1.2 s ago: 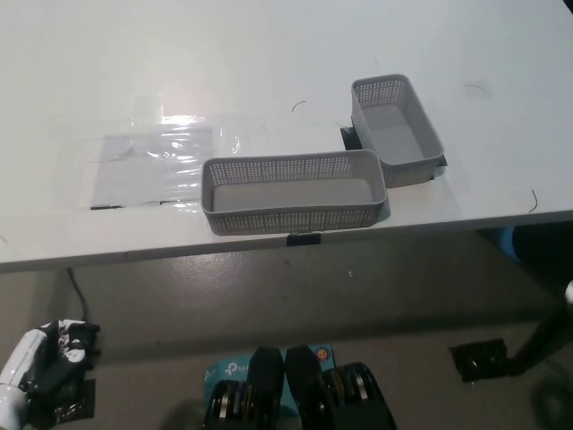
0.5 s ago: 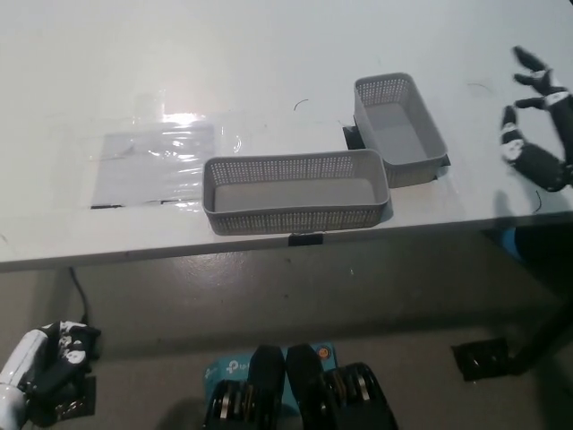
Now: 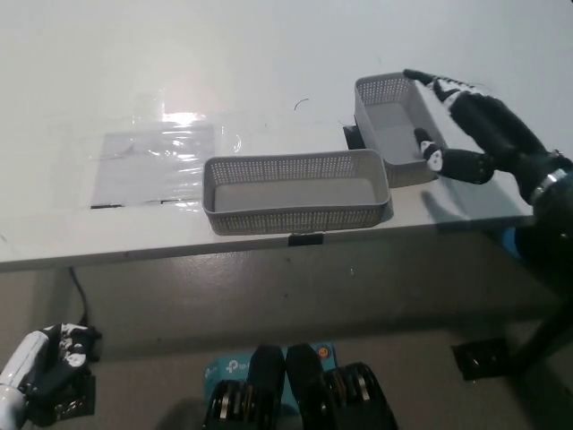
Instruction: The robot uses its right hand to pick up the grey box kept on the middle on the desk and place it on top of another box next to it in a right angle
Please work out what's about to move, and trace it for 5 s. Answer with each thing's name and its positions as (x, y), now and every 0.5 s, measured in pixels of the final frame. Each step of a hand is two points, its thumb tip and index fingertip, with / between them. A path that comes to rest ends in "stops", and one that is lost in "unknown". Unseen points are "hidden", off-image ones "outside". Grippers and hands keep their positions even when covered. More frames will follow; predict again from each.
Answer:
grey perforated plastic basket: (397, 130) (400, 128) (399, 125) (404, 123) (420, 119) (418, 92) (380, 79) (312, 114) (316, 152) (331, 166) (303, 168)
left robot hand: (98, 358)/(100, 336) (99, 359)/(104, 343) (97, 350)/(106, 342) (99, 345)/(114, 336) (103, 347)/(118, 339) (105, 351)/(120, 343) (105, 354)/(120, 346) (107, 354)/(122, 345) stops
right robot hand: (418, 130)/(405, 73) (410, 163)/(392, 117) (409, 182)/(391, 144) (398, 181)/(379, 153) (395, 176)/(383, 154) (391, 152)/(381, 122) (355, 142)/(345, 111) (288, 178)/(278, 149) (290, 208)/(281, 183) (307, 220)/(297, 198) (298, 233)/(264, 195)

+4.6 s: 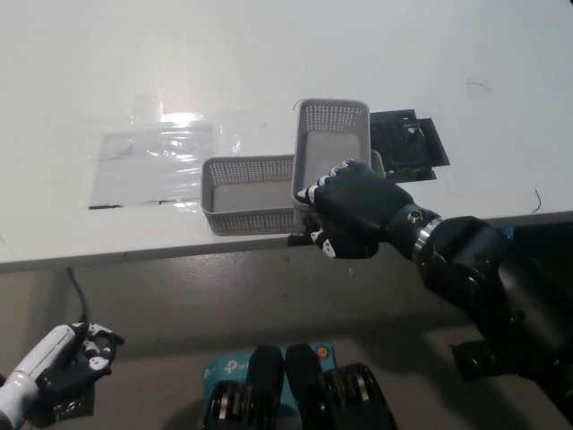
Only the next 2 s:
grey perforated plastic basket: (331, 165) (295, 168) stops
left robot hand: (107, 350)/(124, 341) (109, 351)/(124, 343) (109, 352)/(124, 348) (109, 359)/(122, 358) (111, 362)/(124, 360)
right robot hand: (307, 219)/(297, 196) (295, 236)/(256, 194) (291, 241)/(248, 193) (297, 225)/(247, 153) (449, 228)/(427, 142)

